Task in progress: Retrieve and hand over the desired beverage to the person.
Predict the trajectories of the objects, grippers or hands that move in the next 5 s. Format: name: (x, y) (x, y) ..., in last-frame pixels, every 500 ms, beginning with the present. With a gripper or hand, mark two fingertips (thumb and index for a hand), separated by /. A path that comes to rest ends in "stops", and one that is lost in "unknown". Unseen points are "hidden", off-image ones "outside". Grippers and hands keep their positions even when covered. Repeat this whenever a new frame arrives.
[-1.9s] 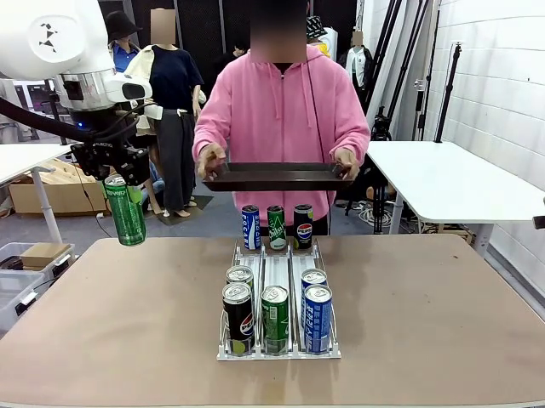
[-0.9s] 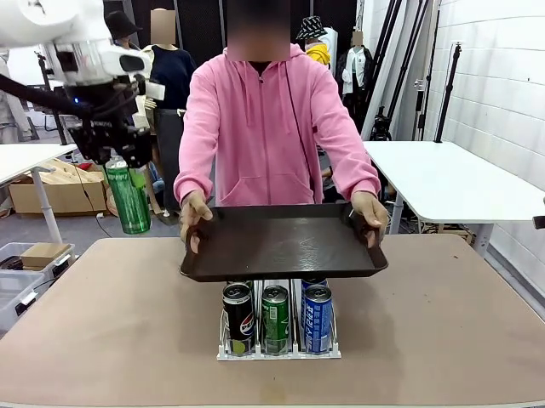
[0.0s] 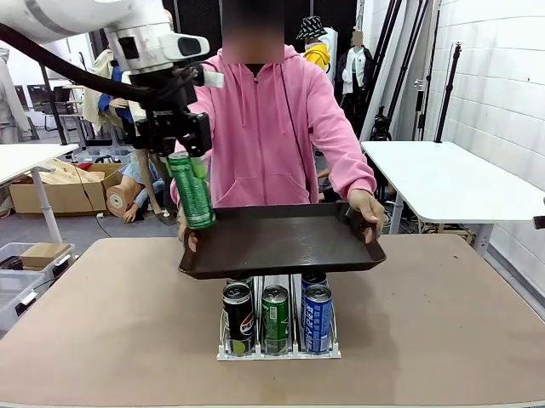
green soda can: (192, 190) (232, 196) (236, 202) (236, 215) (235, 222) (235, 220) stops
robot's left gripper: (183, 173)/(160, 172) (228, 180)/(207, 178) (246, 187)/(227, 182) (247, 200)/(229, 193) (243, 215)/(225, 208) (243, 213)/(226, 206) (246, 200)/(221, 191) (248, 183)/(219, 173) stops

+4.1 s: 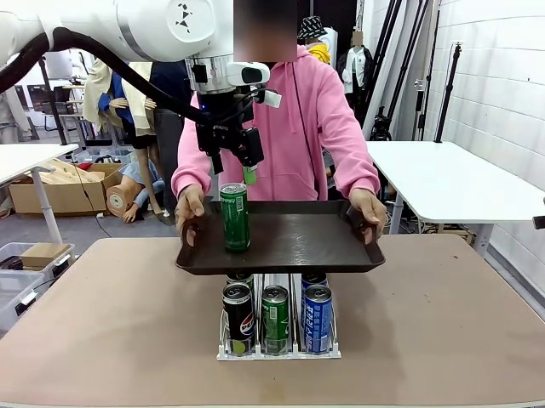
green soda can: (235, 218) (234, 217) (233, 216) (233, 215) (233, 210) (236, 173) (240, 136) (245, 157) (250, 177) (253, 194) (252, 194)
dark brown serving tray: (280, 238) (279, 237) (278, 237) (277, 236) (278, 231) (277, 195) (276, 157) (277, 175) (277, 192) (277, 206) (275, 206)
human hand on the left: (200, 213)/(191, 245) (199, 213)/(190, 244) (198, 212)/(189, 244) (198, 211)/(189, 243) (200, 207)/(190, 237) (205, 171)/(195, 199) (213, 138)/(204, 160) (218, 161)/(213, 178) (222, 185)/(221, 197) (225, 203)/(227, 212) (224, 203)/(226, 212)
human hand on the right: (376, 222)/(368, 243) (375, 221)/(367, 242) (374, 221)/(366, 242) (373, 220)/(365, 241) (374, 216)/(366, 237) (363, 177)/(358, 198) (347, 138)/(349, 159) (343, 159)/(350, 181) (340, 180)/(351, 203) (337, 197)/(353, 217) (306, 213)/(325, 227)
robot's left gripper: (249, 183)/(220, 174) (249, 183)/(220, 174) (248, 183)/(219, 174) (220, 152)/(189, 149) (147, 113)/(114, 126) (96, 136)/(75, 164) (72, 166)/(64, 200) (51, 176)/(47, 214) stops

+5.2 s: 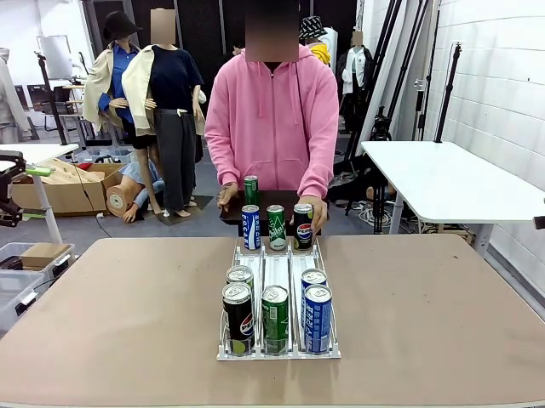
black Pepsi can: (302, 226) (305, 174) (306, 147) (305, 144) (306, 147) (307, 149) (307, 151) (308, 157) (303, 211) (304, 225) (306, 226)
human hand on the right: (294, 219)/(314, 231) (309, 163)/(316, 177) (298, 143)/(315, 146) (293, 142)/(314, 142) (293, 144)/(315, 145) (295, 146)/(317, 147) (295, 148)/(318, 150) (296, 154)/(318, 156) (293, 205)/(313, 210) (294, 218)/(315, 225) (296, 214)/(320, 226)
robot's left gripper: (50, 176)/(46, 213) (50, 176)/(46, 213) (50, 176)/(46, 213) (50, 176)/(46, 213) (50, 176)/(46, 213) (51, 177)/(47, 214) (47, 173)/(46, 211) (32, 179)/(34, 216) (28, 188)/(29, 224) stops

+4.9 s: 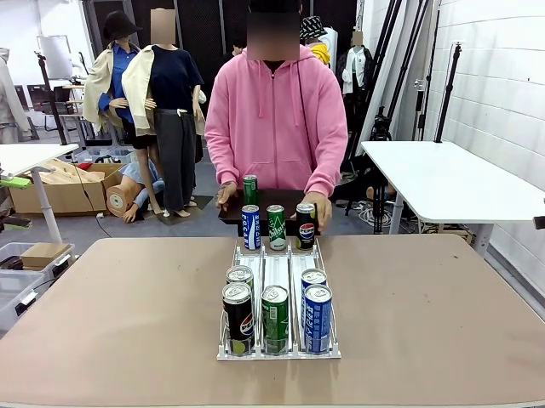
human hand on the right: (293, 217)/(320, 228) (310, 204)/(321, 217) (323, 193)/(321, 207) (322, 192)/(319, 207) (325, 190)/(322, 206) (326, 190)/(324, 205) stops
robot's left gripper: (28, 188)/(29, 224) (28, 188)/(29, 224) (28, 188)/(29, 224) (28, 188)/(29, 224) (16, 168)/(26, 209) (34, 168)/(42, 210) (77, 177)/(78, 214) (131, 207)/(120, 229) (174, 238)/(153, 246) (218, 263)/(189, 260) (242, 277)/(210, 265)

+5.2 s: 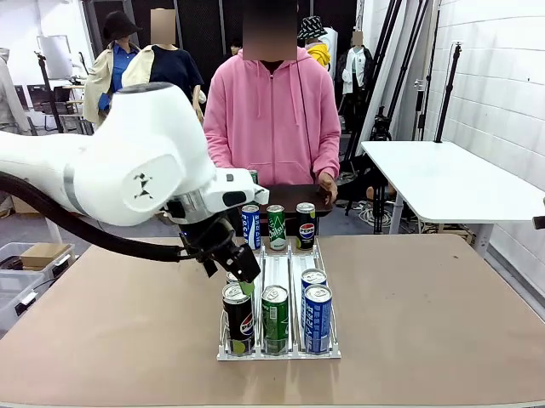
black Pepsi can: (239, 319) (239, 319) (239, 319) (239, 319) (239, 319) (239, 319) (239, 319) (239, 319) (238, 309) (237, 292) (215, 228)
black Pepsi can: (241, 298) (241, 298) (241, 298) (241, 298) hidden hidden hidden hidden hidden hidden (239, 321)
robot's left gripper: (245, 282)/(212, 268) (249, 296)/(215, 278) (250, 301)/(215, 284) (253, 306)/(218, 290) (254, 312)/(218, 296) (255, 313)/(220, 298) (256, 312)/(225, 300) (252, 312)/(228, 302) (252, 312)/(229, 302) (250, 308)/(227, 298) (242, 257)/(218, 249)

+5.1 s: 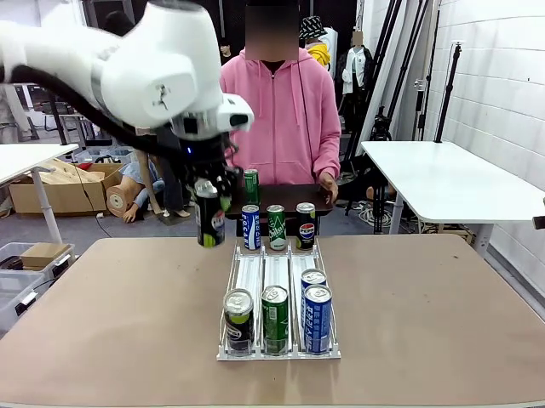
green soda can: (252, 188) (252, 187) (252, 187) (252, 187) (252, 186) (252, 181) (251, 175) (251, 167) (245, 166) (236, 191) (233, 216)
dark brown serving tray: (277, 201) (277, 200) (277, 200) (277, 200) (277, 199) (277, 194) (277, 189) (277, 182) (276, 184) (276, 214) (275, 239)
black Pepsi can: (209, 212) (197, 204) (176, 198) (126, 209) (86, 217) (86, 217) stops
human hand on the left: outside outside (224, 196)/(227, 206) (223, 196)/(227, 206) (223, 195)/(226, 205) (223, 189)/(225, 199) (222, 183)/(225, 194) (222, 174)/(223, 187) (216, 169)/(211, 189) (199, 196)/(195, 221) (196, 221)/(190, 247)
human hand on the right: (331, 189)/(328, 203) (331, 189)/(328, 203) (331, 189)/(328, 202) (331, 188)/(327, 202) (331, 186)/(327, 201) (332, 182)/(328, 196) (333, 177)/(329, 191) (335, 169)/(332, 185) (343, 162)/(342, 187) (353, 183)/(355, 216) (362, 207)/(360, 241)
robot's left gripper: (236, 241)/(212, 233) (220, 185)/(194, 177) (209, 191)/(184, 184) (146, 193)/(121, 188) (98, 206)/(73, 203) (100, 209)/(74, 205) stops

